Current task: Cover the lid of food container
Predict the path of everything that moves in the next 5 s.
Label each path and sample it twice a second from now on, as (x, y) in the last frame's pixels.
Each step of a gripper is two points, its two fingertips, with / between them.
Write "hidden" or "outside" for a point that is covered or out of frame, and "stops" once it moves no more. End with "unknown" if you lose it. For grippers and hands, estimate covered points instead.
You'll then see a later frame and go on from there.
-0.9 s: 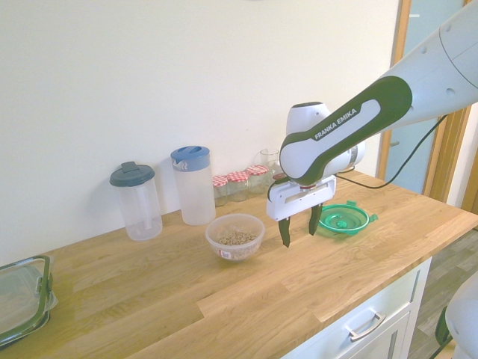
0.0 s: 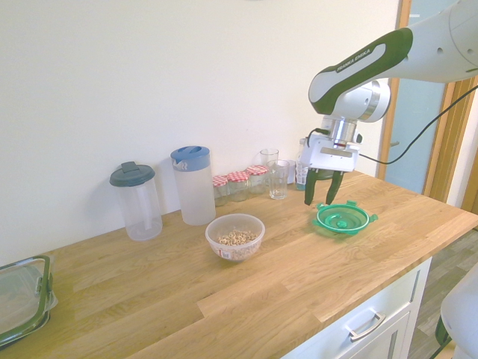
green plastic lid: (343, 218) (343, 218) (343, 218) (343, 218) (342, 219) (340, 220) (336, 221) (333, 221) (332, 203) (325, 170) (320, 168)
robot gripper: (308, 205)/(328, 204) (330, 194)/(348, 200) (356, 191)/(372, 200) (352, 199)/(366, 211) (347, 205)/(361, 215) (341, 210)/(356, 218) (337, 216)/(349, 218) (339, 220)/(343, 221) (338, 200)/(342, 201) (331, 163)/(334, 163) (323, 157)/(327, 156)

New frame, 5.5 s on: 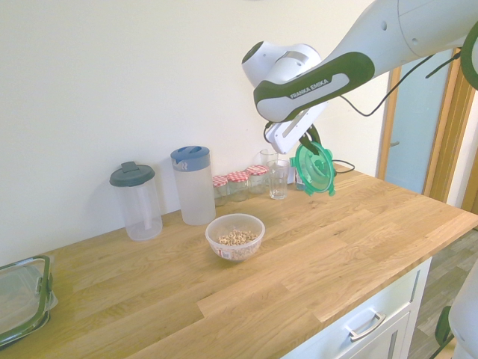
green plastic lid: (314, 169) (291, 172) (266, 186) (257, 194) (250, 200) (247, 205) (244, 211) (238, 219) (230, 226) (225, 235) (225, 236)
clear plastic food bowl: (235, 237) (235, 237) (235, 237) (235, 237) (235, 237) (235, 237) (234, 238) (232, 241) (228, 243) stops
robot gripper: (317, 154)/(320, 151) (292, 158)/(296, 155) (263, 173)/(266, 167) (245, 183)/(249, 177) (235, 190)/(239, 184) (232, 195)/(235, 189) (229, 202)/(232, 196) (223, 215)/(227, 202) (215, 231)/(222, 207) (203, 245)/(216, 210) (213, 220)/(238, 195)

